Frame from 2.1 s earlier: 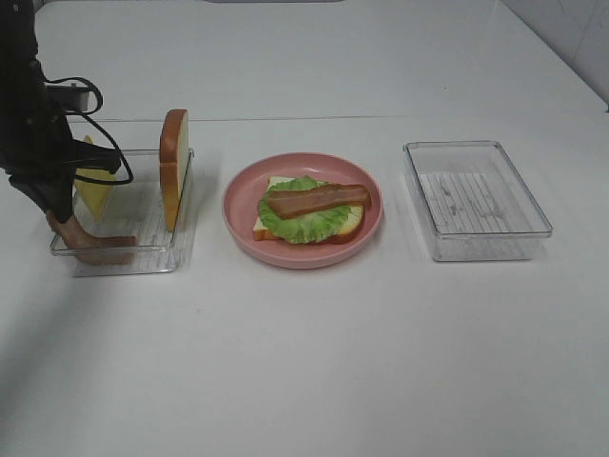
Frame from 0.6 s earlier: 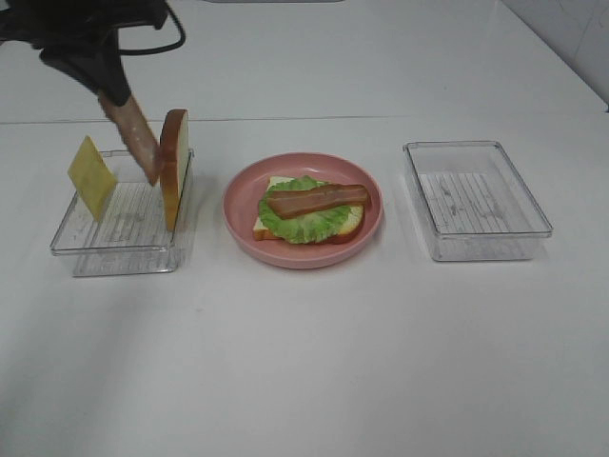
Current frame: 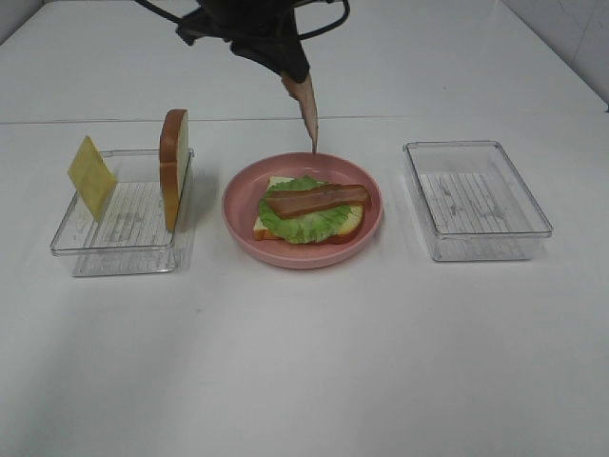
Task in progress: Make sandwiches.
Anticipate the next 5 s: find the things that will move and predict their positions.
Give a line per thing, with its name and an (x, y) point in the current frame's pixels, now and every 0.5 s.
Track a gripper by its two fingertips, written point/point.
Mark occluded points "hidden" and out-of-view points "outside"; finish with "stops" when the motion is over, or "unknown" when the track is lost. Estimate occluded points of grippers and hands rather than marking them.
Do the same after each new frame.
bacon strip: (304, 103) (316, 131) (328, 160) (336, 183) (325, 182) (322, 187) (321, 191) stops
black robot gripper: (296, 80)/(303, 81) (303, 108)/(310, 109) (311, 136)/(318, 138) (313, 159)/(320, 161) (296, 159)/(302, 160) (292, 166)/(298, 168) (284, 171)/(305, 173) (254, 146)/(332, 147) (249, 67)/(337, 61) outside (14, 100)/(106, 101)

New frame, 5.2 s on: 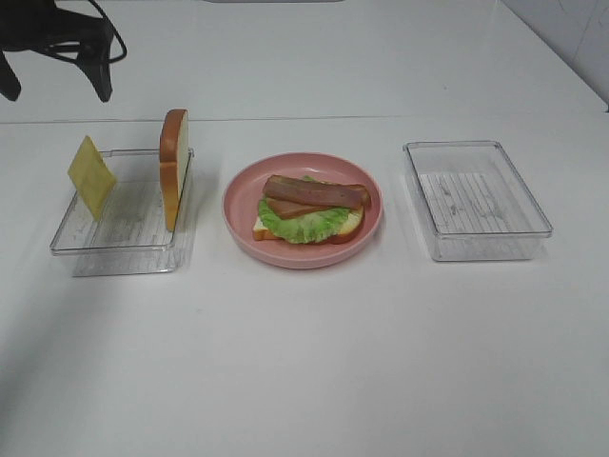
yellow cheese slice: (92, 177) (92, 177) (92, 177) (92, 177) (92, 177) (98, 181) (124, 126) (149, 70) (230, 58) (293, 127) (330, 172)
black robot gripper: (14, 100)/(106, 101) (40, 142)/(121, 144) (59, 166)/(126, 170) (76, 166)/(110, 169) (76, 166)/(110, 169) (97, 170)/(106, 173) (120, 113)/(128, 116) (144, 55)/(151, 58) (222, 46)/(229, 49) (287, 117)/(294, 120) (324, 164)/(330, 167)

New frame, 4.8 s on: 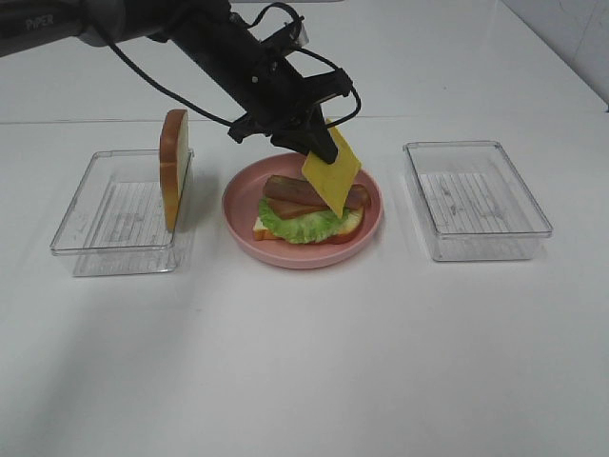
yellow cheese slice: (331, 168) (327, 179) (317, 193) (313, 197) stops
white bread slice: (174, 169) (174, 169) (174, 169) (174, 169) (174, 169) (174, 169) (174, 169) (174, 169) (174, 164) (169, 127) (186, 100)
black robot gripper: (325, 159)/(332, 163) (321, 170)/(327, 174) (312, 176)/(320, 179) (254, 136)/(327, 137) (196, 61)/(285, 65) (116, 60)/(212, 67) (104, 111)/(194, 115) (121, 155)/(205, 161) (130, 159)/(199, 164) (139, 118)/(183, 124) (165, 90)/(190, 95)

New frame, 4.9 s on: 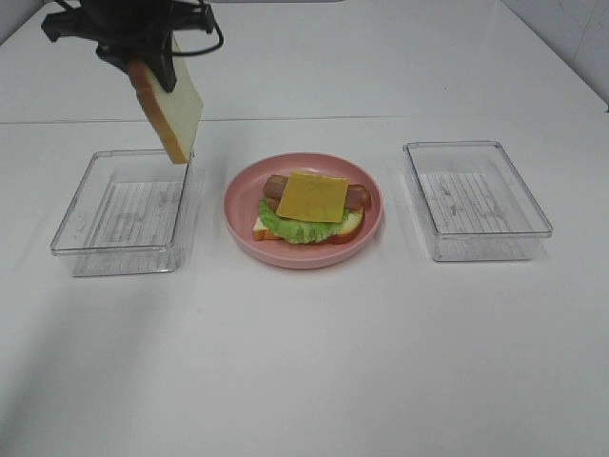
white bread slice: (166, 97) (269, 113) (331, 130) (329, 149) (328, 169) (320, 179) (312, 189) (307, 188) stops
black robot gripper: (146, 86)/(170, 91) (241, 107)/(269, 109) (298, 127)/(328, 127) (297, 147)/(327, 146) (297, 167)/(326, 165) (284, 180)/(325, 170) (271, 193)/(324, 176) (222, 158)/(293, 145) (141, 135)/(205, 127) (53, 115)/(102, 113) (0, 103)/(40, 104)

